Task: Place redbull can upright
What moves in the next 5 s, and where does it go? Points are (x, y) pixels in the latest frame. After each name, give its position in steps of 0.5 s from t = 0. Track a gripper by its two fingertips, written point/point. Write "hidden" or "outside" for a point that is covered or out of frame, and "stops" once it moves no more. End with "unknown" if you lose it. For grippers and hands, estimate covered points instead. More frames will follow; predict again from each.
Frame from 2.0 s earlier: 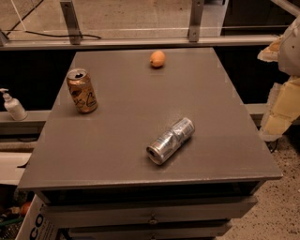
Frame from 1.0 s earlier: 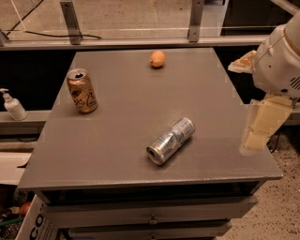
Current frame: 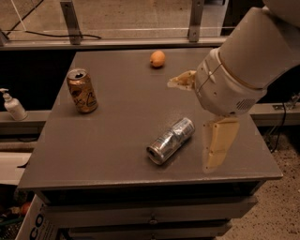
silver and blue Red Bull can: (171, 141) (171, 141) (171, 141) (171, 141) (171, 141) (171, 141) (171, 141) (170, 140) (168, 137) (166, 134) (161, 124)
robot gripper with yellow fingers: (168, 84)/(208, 171) (163, 84)/(205, 169) (157, 84)/(202, 167) (146, 95)/(195, 170) (134, 106)/(188, 172) (129, 115)/(185, 174) (137, 119)/(190, 175) (148, 127)/(177, 162) (150, 126)/(172, 156) (151, 124)/(166, 149) (148, 113)/(159, 138)

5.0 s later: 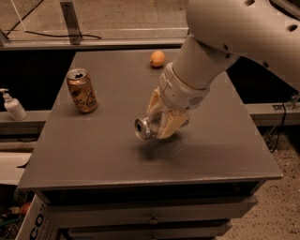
silver and blue Red Bull can: (161, 124) (159, 113) (160, 106) (162, 104) (167, 105) (170, 106) (173, 106) (174, 105) (173, 101) (171, 103) (169, 104)
robot gripper with yellow fingers: (148, 113)/(159, 138) (149, 100)/(157, 125) (154, 92)/(157, 118) (159, 88)/(160, 116) (167, 89)/(164, 115) (172, 90)/(165, 114) (176, 90)/(167, 113) (177, 89)/(167, 111) (177, 86)/(167, 106) (176, 88)/(164, 107) (174, 91)/(161, 107)

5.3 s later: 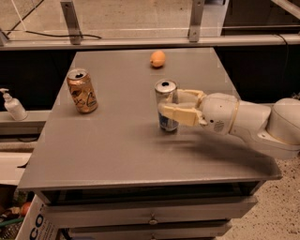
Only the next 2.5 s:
silver and blue Red Bull can: (167, 105) (168, 107) (169, 108) (169, 108) (172, 108) (174, 107)
robot gripper with yellow fingers: (173, 93)/(159, 108) (174, 96)/(160, 111) (175, 97)/(160, 112) (180, 97)/(163, 115) (194, 95)/(173, 125) (208, 93)/(182, 135)

